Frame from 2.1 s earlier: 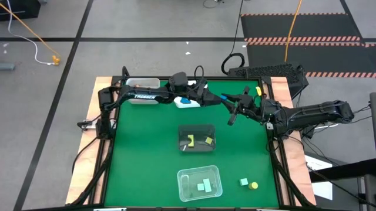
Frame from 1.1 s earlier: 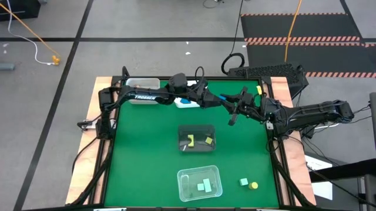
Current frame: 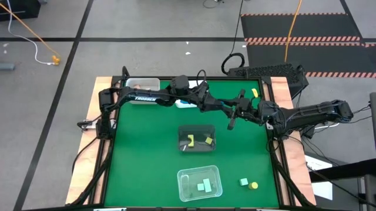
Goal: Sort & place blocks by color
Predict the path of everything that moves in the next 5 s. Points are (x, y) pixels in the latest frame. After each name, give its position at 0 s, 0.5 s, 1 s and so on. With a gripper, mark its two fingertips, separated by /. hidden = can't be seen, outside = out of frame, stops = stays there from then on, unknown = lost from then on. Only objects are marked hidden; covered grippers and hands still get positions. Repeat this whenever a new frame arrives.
blue block: (222, 104) hidden hidden hidden hidden hidden (199, 101) stops
robot's left gripper: (221, 109)/(222, 105) (222, 109)/(222, 106) (222, 111)/(222, 109) (221, 105)/(221, 103) (200, 99)/(204, 98) (191, 94)/(197, 96) (197, 90)/(204, 92) (197, 91)/(202, 96) (197, 115)/(202, 122) (195, 124)/(200, 132) (193, 134)/(197, 143)
robot's right gripper: (217, 103)/(218, 101) (216, 105)/(217, 103) (215, 109)/(215, 106) (218, 117)/(220, 111) (233, 145)/(236, 143) (237, 155)/(239, 152) (236, 162)/(236, 158) (242, 170)/(239, 164) (246, 181)/(242, 174) (240, 178)/(237, 171) (244, 183)/(241, 176)

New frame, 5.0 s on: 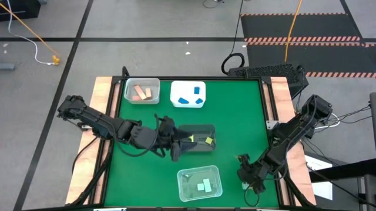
mint green cube: (246, 185) (246, 186) hidden hidden (236, 164) (227, 155) (218, 149) (216, 149) (215, 153) (206, 175) hidden
robot's left gripper: (193, 134)/(197, 143) (192, 137)/(196, 147) (191, 136)/(196, 146) (191, 136)/(196, 146) (196, 141)/(202, 149) (213, 149)/(217, 154) (219, 146)/(220, 148) (219, 144)/(221, 146) (220, 147)/(221, 149) (209, 170)/(210, 173) (190, 184)/(193, 187)
robot's right gripper: (244, 183)/(241, 176) (247, 192)/(244, 185) (247, 188)/(245, 180) (247, 185)/(246, 180) (243, 180)/(242, 176) (223, 153)/(223, 148) (217, 146)/(217, 141) (212, 146)/(213, 140) (217, 153)/(217, 143) (236, 183)/(233, 177) (257, 194)/(261, 190)

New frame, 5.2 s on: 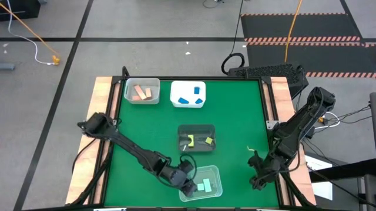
yellow cylinder: hidden hidden hidden hidden hidden (254, 183) (243, 162) (238, 121) (233, 110) (229, 102) (226, 108)
robot's left gripper: (193, 186)/(196, 190) (196, 188)/(201, 194) (201, 190)/(206, 196) (201, 190)/(206, 196) (203, 185)/(208, 191) (210, 169)/(216, 175) (227, 148)/(227, 158) (228, 111)/(229, 120) (225, 97)/(229, 108) (229, 92)/(233, 103) (231, 97)/(232, 101)
robot's right gripper: (258, 189)/(263, 184) (259, 184)/(264, 180) (259, 179)/(264, 175) (257, 180)/(262, 175) (261, 182)/(264, 179) (259, 186)/(260, 183) (240, 168)/(239, 166) (239, 125)/(239, 122) (238, 108)/(238, 106) (229, 106)/(229, 102) (225, 108)/(224, 105)

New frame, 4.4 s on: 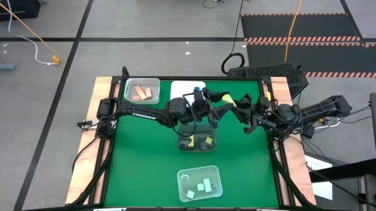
yellow cylinder: (229, 101) (226, 107) (223, 113) (212, 124) hidden hidden (203, 144) (202, 142) (202, 140) (203, 139) hidden
robot's left gripper: (229, 92)/(233, 103) (231, 96)/(232, 101) (232, 102)/(233, 106) (223, 120)/(224, 124) (209, 131)/(212, 135) (211, 135)/(214, 139) (209, 137)/(212, 141) stops
robot's right gripper: (231, 106)/(230, 103) (224, 108)/(224, 105) (226, 115)/(224, 109) (230, 137)/(227, 131) (229, 138)/(227, 133) (229, 138)/(227, 133) (229, 139)/(227, 133) (228, 136)/(226, 130) stops

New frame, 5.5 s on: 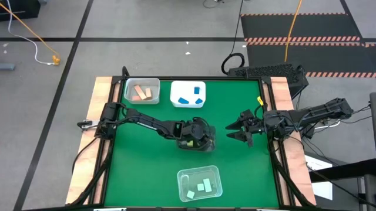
robot's left gripper: (206, 132)/(211, 137) (207, 125)/(213, 136) (179, 109)/(187, 121) (172, 113)/(180, 125) (172, 114)/(181, 126) (176, 110)/(181, 123) (159, 110)/(164, 122) (148, 107)/(155, 116) (143, 103)/(151, 111) (141, 99)/(148, 107) (141, 99)/(147, 106)
robot's right gripper: (227, 135)/(226, 129) (229, 136)/(227, 128) (233, 133)/(233, 125) (230, 133)/(229, 126) stops

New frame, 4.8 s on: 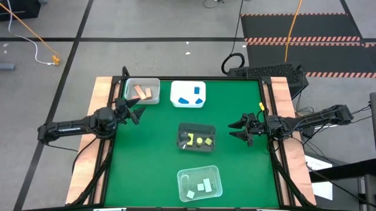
robot's left gripper: (141, 99)/(147, 106) (137, 94)/(144, 100) (131, 89)/(139, 93) (125, 85)/(134, 87) stops
robot's right gripper: (230, 134)/(229, 128) (230, 134)/(229, 128) (230, 134)/(229, 128) (231, 132)/(230, 126) (234, 116)/(234, 111) (243, 93)/(245, 90) (256, 80)/(260, 79) (262, 77)/(267, 77) stops

